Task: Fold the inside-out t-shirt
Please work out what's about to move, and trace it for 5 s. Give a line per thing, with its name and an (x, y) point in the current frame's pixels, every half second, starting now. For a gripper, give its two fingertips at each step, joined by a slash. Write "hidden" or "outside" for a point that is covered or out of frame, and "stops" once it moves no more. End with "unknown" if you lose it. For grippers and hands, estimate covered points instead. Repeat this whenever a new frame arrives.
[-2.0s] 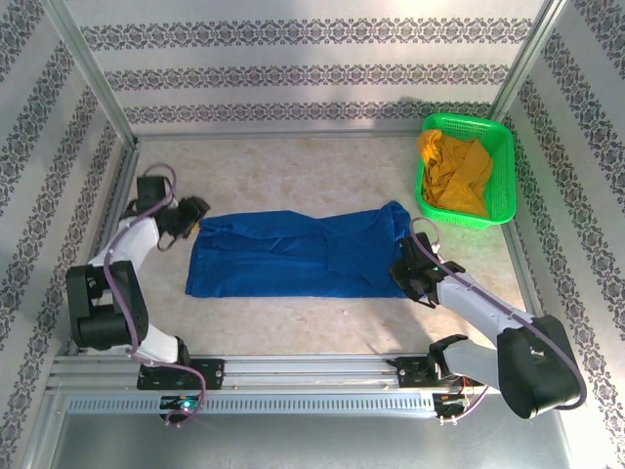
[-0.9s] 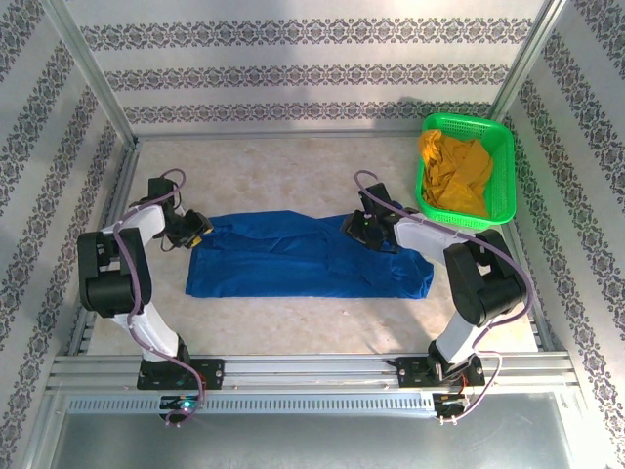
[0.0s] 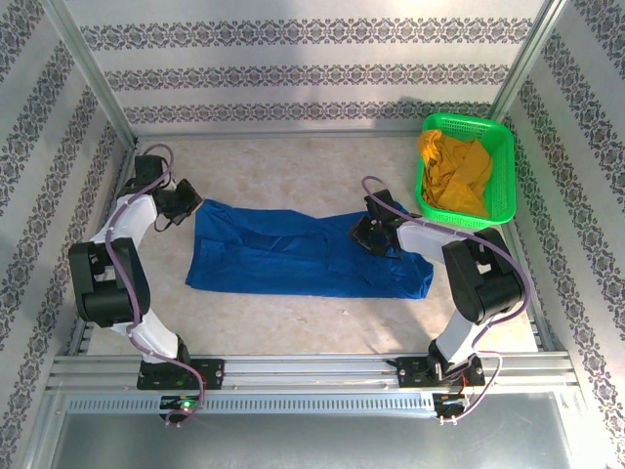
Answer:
robot's left gripper: (199, 203)/(200, 203) (187, 208)/(196, 197) (197, 204)/(208, 196) (208, 210)/(214, 207) (209, 187)/(209, 187) (211, 220)/(213, 219) (206, 240)/(206, 240) (197, 218)/(207, 211) (199, 219)/(211, 211) (202, 224)/(215, 216) (203, 230)/(216, 222)
robot's right gripper: (355, 236)/(364, 244) (356, 235)/(366, 243) (356, 235)/(366, 243) (356, 235)/(366, 243) (357, 236)/(366, 243) (358, 236)/(367, 244) (358, 237)/(367, 244) (358, 227)/(367, 235) (309, 222)/(321, 229) (303, 231)/(315, 238) (309, 224)/(318, 232)

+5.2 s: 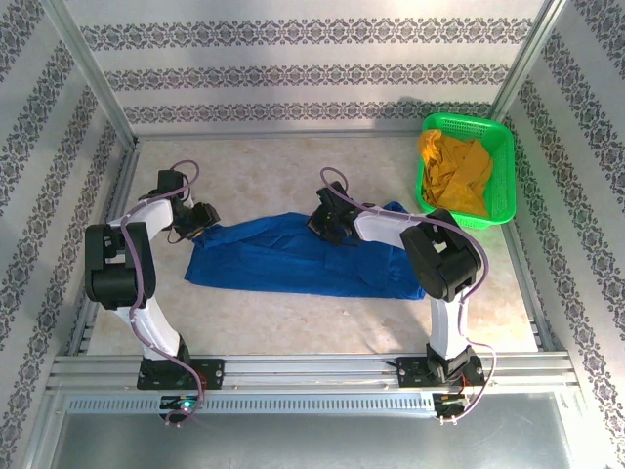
robot's left gripper: (203, 230)/(216, 222) (204, 233)/(217, 225) (202, 214)/(214, 207) (212, 230)/(224, 228) (221, 220)/(222, 220) (220, 196)/(232, 190) (213, 224)/(228, 214) (209, 243)/(224, 231) (190, 239)/(209, 224) (191, 240)/(213, 230) (196, 243)/(213, 236)
robot's right gripper: (313, 229)/(313, 230) (317, 228)/(318, 229) (325, 253)/(325, 253) (324, 252)/(325, 253) (324, 252)/(324, 252) (324, 251)/(325, 252) (317, 226)/(329, 236) (346, 233)/(359, 242) (351, 237)/(364, 246) (358, 264)/(377, 267) (349, 271)/(369, 270)

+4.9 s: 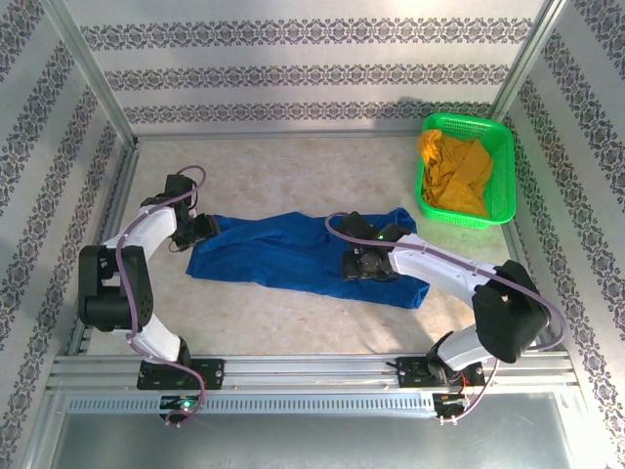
robot's left gripper: (195, 243)/(213, 235) (200, 242)/(216, 235) (205, 247)/(215, 242) (208, 205)/(208, 205) (203, 238)/(210, 235) (206, 200)/(220, 192) (221, 229)/(235, 221) stops
robot's right gripper: (350, 271)/(369, 270) (357, 274)/(376, 275) (360, 275)/(379, 278) (365, 278)/(383, 283) (365, 276)/(382, 282) (390, 245)/(407, 258) (410, 259)/(429, 276) (404, 259)/(424, 274) (378, 242)/(398, 255) (384, 249)/(402, 259) (392, 246)/(393, 247)

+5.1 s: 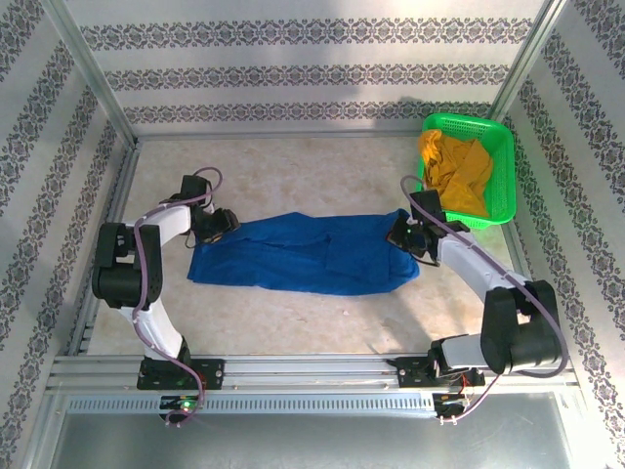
blue printed t-shirt: (307, 253) (279, 254) (254, 253) (247, 250) (246, 249) (246, 249) (247, 249) (247, 249) (247, 249) (252, 243) (260, 239)
robot's left gripper: (222, 235)/(235, 228) (225, 221)/(238, 213) (206, 203)/(218, 191) (186, 190)/(197, 177) (218, 220)/(234, 210) (230, 255)/(250, 253) (229, 260)/(229, 260) (179, 282)/(197, 268) (210, 224)/(232, 218) (234, 210)/(234, 210) (221, 204)/(239, 196)
robot's right gripper: (392, 238)/(393, 238) (343, 215)/(343, 215) (257, 216)/(258, 216) (199, 218)/(219, 220) (298, 192)/(317, 201) (285, 220)/(301, 228) (295, 235)/(300, 237) (298, 236)/(298, 236) (297, 236)/(298, 236) (299, 236)/(300, 236) (317, 235)/(317, 235)

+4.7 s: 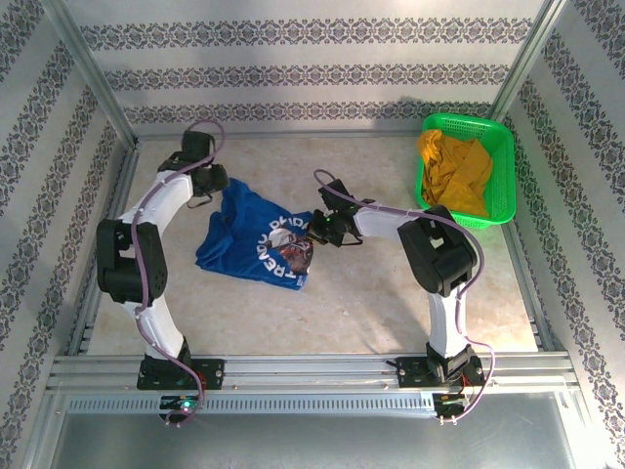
blue printed t-shirt: (255, 239) (262, 239) (263, 240) (282, 239) (296, 234) (298, 231) (298, 231) (303, 235) (306, 241) stops
robot's left gripper: (210, 186)/(222, 182) (255, 229)/(273, 221) (215, 236)/(231, 223) (241, 253)/(257, 240) (268, 192)/(285, 185) (245, 218)/(264, 208) (251, 261)/(268, 251) (262, 267)/(262, 267) (262, 274)/(263, 273) (260, 237)/(276, 229) (275, 269)/(291, 261)
robot's right gripper: (310, 236)/(311, 236) (317, 235)/(317, 235) (318, 235)/(319, 235) (330, 241)/(331, 241) (340, 284)/(353, 293) (348, 249)/(360, 257) (320, 260)/(329, 264) (334, 269)/(335, 270) (347, 280)/(356, 286) (349, 216)/(362, 226) (347, 211)/(350, 213)

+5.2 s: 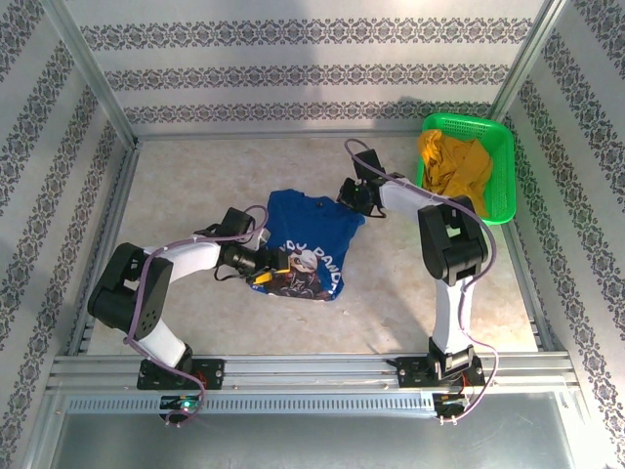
blue printed t-shirt: (306, 245) (306, 245) (306, 245) (306, 245) (306, 245) (304, 245) (303, 246) (303, 244) (299, 230) (296, 200) (302, 183)
robot's left gripper: (272, 278)/(289, 271) (275, 222)/(293, 214) (261, 193)/(278, 185) (266, 203)/(284, 197) (269, 210)/(287, 206) (273, 211)/(290, 205) (282, 215)/(290, 211) (294, 217)/(294, 217) (281, 194)/(282, 194) (282, 171)/(282, 171) (278, 139)/(278, 138)
robot's right gripper: (343, 201)/(347, 203) (347, 175)/(367, 183) (345, 215)/(364, 225) (345, 216)/(362, 228) (341, 216)/(358, 228) (326, 214)/(343, 224) (332, 217)/(341, 223) (327, 216)/(328, 217) (326, 202)/(327, 203) (324, 179)/(325, 180) (330, 146)/(331, 147)

